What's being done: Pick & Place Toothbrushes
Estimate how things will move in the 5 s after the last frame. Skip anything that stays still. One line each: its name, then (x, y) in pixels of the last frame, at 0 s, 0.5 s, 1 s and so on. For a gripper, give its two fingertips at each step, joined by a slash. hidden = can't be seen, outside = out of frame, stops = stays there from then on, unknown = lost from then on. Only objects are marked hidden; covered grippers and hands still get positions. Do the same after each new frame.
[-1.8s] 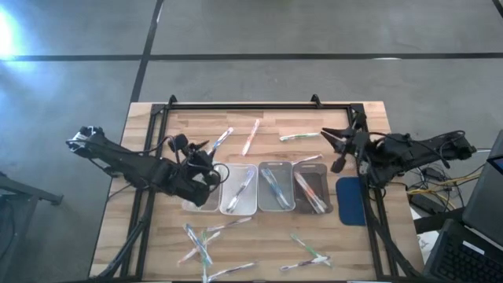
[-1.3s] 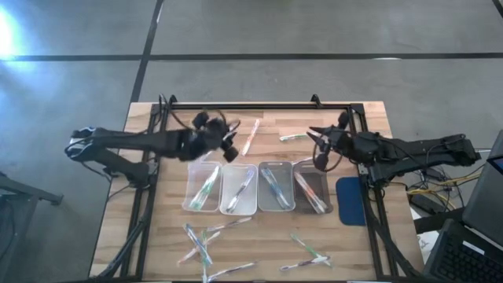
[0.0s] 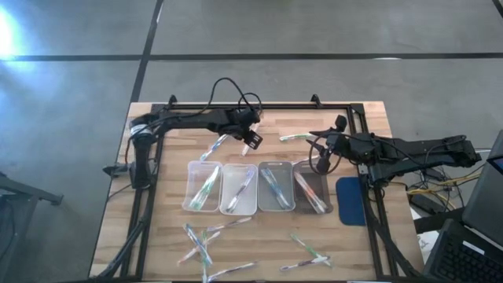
orange wrapped toothbrush: (251, 138) (251, 138) (251, 138) (258, 138) (261, 130) (258, 133) (264, 135) (281, 143) (295, 162) stops
robot's left gripper: (245, 131)/(251, 136) (245, 137)/(251, 141) (245, 141)/(251, 144) (252, 140)/(253, 140) (255, 133)/(255, 133) (254, 135)/(254, 135) (261, 130)/(261, 130) (276, 137)/(276, 137) (288, 156)/(288, 156) (293, 161)/(293, 161) (293, 160)/(293, 160)
robot's right gripper: (306, 139)/(309, 133) (306, 140)/(309, 134) (306, 141)/(309, 133) (306, 141)/(309, 133) (306, 140)/(309, 134) (309, 134)/(311, 129) (315, 129)/(319, 124) (308, 149)/(310, 142) (307, 162)/(307, 155) (304, 165)/(303, 158) (296, 170)/(295, 162)

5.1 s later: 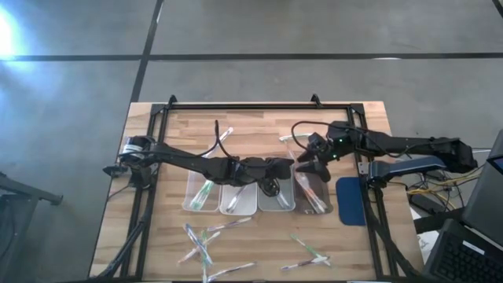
orange wrapped toothbrush: (296, 161) (296, 162) (296, 163) (303, 160) (307, 155) (311, 161) (311, 168) (313, 172) (314, 178) (312, 182) (312, 186)
robot's left gripper: (293, 160)/(293, 160) (292, 159)/(291, 159) (291, 161)/(289, 162) (268, 157)/(266, 164) (239, 142)/(242, 146) (224, 131)/(227, 136) stops
robot's right gripper: (295, 170)/(294, 163) (293, 168)/(292, 165) (294, 167)/(294, 166) (299, 159)/(299, 159) (305, 156)/(306, 156) (306, 159)/(306, 159) (308, 166)/(309, 166) (311, 176)/(312, 175) (309, 180)/(310, 180) (310, 184)/(310, 184) (308, 187)/(309, 187)

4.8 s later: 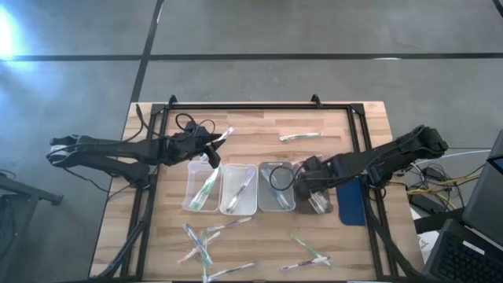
robot's left gripper: (222, 135)/(225, 139) (222, 135)/(225, 139) (222, 135)/(225, 139) (222, 135)/(225, 139) (222, 135)/(225, 139) (222, 135)/(225, 139) (221, 135)/(225, 140) (219, 139)/(221, 144) (208, 125)/(211, 129) (210, 123)/(214, 126) (213, 129)/(218, 135)
robot's right gripper: (308, 185)/(309, 185) (308, 189)/(309, 189) (309, 195)/(310, 195) (307, 196)/(310, 194) (301, 194)/(308, 191) (302, 164)/(307, 161) (301, 119)/(304, 117) (301, 104)/(302, 103) (309, 92)/(311, 90) (309, 97)/(312, 92) (305, 101)/(308, 94)

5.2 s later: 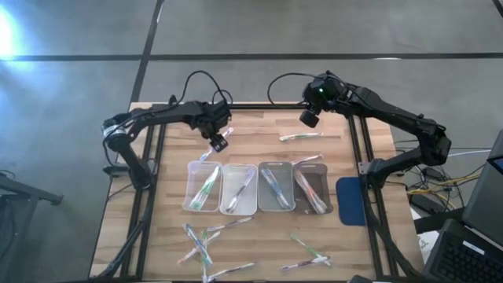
blue wrapped toothbrush: (217, 144) (217, 144) (217, 144) (216, 143) (219, 142) (225, 137) (240, 137) (254, 134) (264, 128) (269, 124) (269, 124)
robot's left gripper: (212, 134)/(218, 142) (209, 139)/(215, 145) (211, 141)/(217, 148) (211, 145)/(216, 151) (216, 146)/(216, 146) (220, 139)/(220, 140) (240, 135)/(240, 135) (258, 130)/(257, 131) (266, 125)/(266, 125) (269, 123)/(268, 122) (269, 121)/(268, 121)
robot's right gripper: (305, 101)/(308, 95) (305, 100)/(308, 96) (305, 100)/(308, 96) (304, 101)/(308, 95) (304, 102)/(307, 96) (305, 100)/(307, 97) (298, 116)/(299, 113) (289, 133)/(289, 129) (282, 135)/(281, 130) (275, 135)/(274, 129) (271, 137)/(270, 132)

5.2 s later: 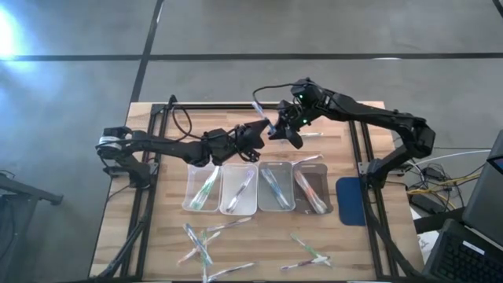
blue wrapped toothbrush: (269, 123) (276, 116) (281, 113) (281, 121) (280, 128) (277, 136) (267, 150) (264, 157) (266, 165) (269, 173) (272, 183)
robot's left gripper: (268, 120)/(268, 120) (269, 121)/(267, 121) (256, 113)/(259, 121) (237, 129)/(241, 140) (229, 126)/(233, 136) (225, 128)/(229, 138) (214, 126)/(218, 136) stops
robot's right gripper: (269, 138)/(268, 134) (270, 135)/(270, 135) (285, 124)/(285, 123) (286, 138)/(287, 138) (283, 147)/(283, 147) (279, 156)/(279, 155) (270, 168)/(270, 168) (266, 177)/(266, 177) (269, 182)/(269, 182) (277, 191)/(277, 191) (281, 198)/(281, 198)

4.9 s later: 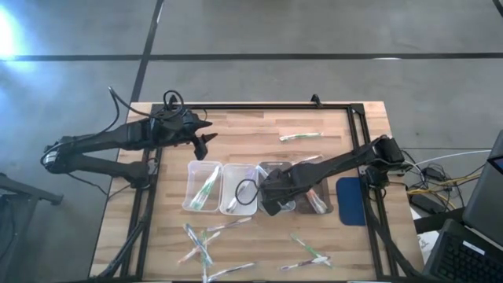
robot's right gripper: (280, 197)/(280, 197) (282, 198)/(283, 197) (282, 199)/(282, 199) (280, 200)/(282, 200) (277, 203)/(281, 200) (277, 203)/(283, 199) (280, 185)/(284, 182) (284, 159)/(285, 158) (282, 155)/(282, 155) (293, 171)/(293, 171) (300, 219)/(300, 219)

